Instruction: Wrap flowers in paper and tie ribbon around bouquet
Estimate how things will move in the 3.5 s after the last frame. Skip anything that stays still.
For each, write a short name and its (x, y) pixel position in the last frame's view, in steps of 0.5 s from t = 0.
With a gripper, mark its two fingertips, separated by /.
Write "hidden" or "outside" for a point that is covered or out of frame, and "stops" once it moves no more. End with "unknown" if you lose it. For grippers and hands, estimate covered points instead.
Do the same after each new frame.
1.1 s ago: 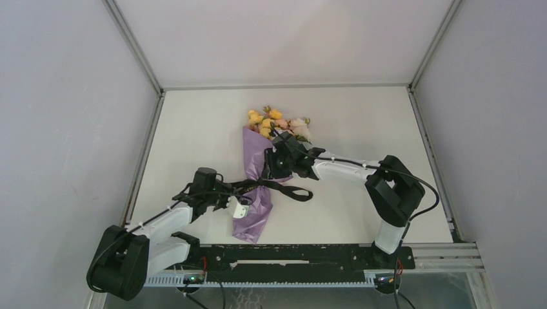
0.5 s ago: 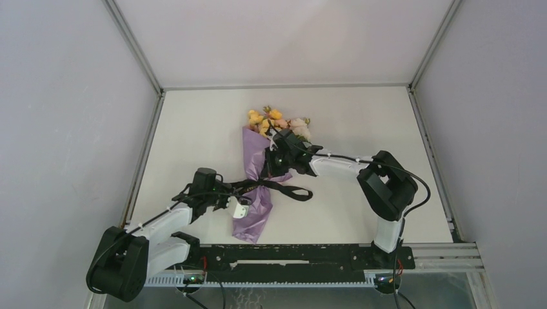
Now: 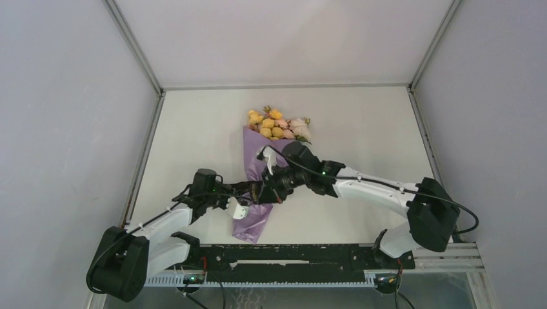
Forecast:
bouquet in purple paper: (268, 162) (268, 162) (268, 162) (267, 162) (266, 162) (267, 163) (273, 167) (280, 171)
black ribbon: (257, 189) (261, 197) (263, 197) (257, 195) (250, 192) (249, 192) (261, 195) (273, 199)
robot's left gripper: (230, 187)/(230, 187) (230, 186)/(230, 186) (229, 185)/(229, 185) (229, 183)/(229, 183) (225, 163)/(225, 163) (228, 165)/(228, 165) (263, 190)/(263, 190) (250, 168)/(248, 191)
robot's right gripper: (258, 201)/(258, 201) (277, 227)/(286, 209) (290, 202)/(303, 187) (285, 195)/(287, 192) (291, 211)/(291, 211) (293, 216)/(293, 216) (308, 194)/(321, 190) (340, 173)/(357, 176)

